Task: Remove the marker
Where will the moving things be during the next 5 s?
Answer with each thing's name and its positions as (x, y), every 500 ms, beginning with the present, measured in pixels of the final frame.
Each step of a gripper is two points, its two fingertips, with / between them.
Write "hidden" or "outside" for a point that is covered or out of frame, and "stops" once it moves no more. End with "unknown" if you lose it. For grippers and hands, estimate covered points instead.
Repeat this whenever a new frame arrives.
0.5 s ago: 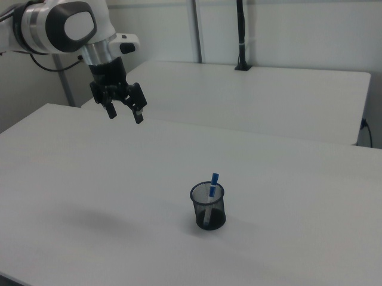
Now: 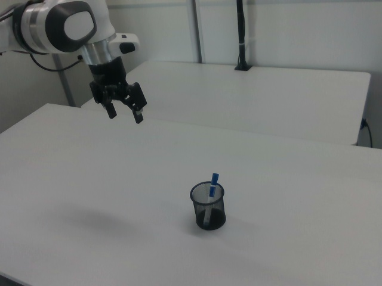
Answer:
blue and white marker: (211, 200) (211, 200) (211, 200) (211, 200) (211, 200) (211, 200) (210, 199) (196, 186) (177, 168) (157, 150) (147, 176)
gripper: (140, 122)/(116, 118) (140, 122)/(116, 118) (149, 124)/(124, 120) (189, 143)/(161, 143) (221, 159)/(195, 158) (222, 176)/(198, 174) (223, 181)/(211, 179) (223, 175)/(218, 174) (223, 140)/(218, 139) (179, 122)/(175, 121) (151, 169)/(147, 168)

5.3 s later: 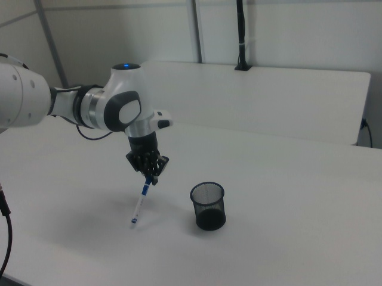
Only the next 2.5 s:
blue and white marker: (141, 199) (142, 202) (143, 206) (144, 209) stops
gripper: (156, 184)/(151, 183) (159, 190)/(154, 189) (169, 186)/(148, 181) (165, 150)/(142, 145) (142, 131)/(121, 124) (138, 128)/(115, 123)

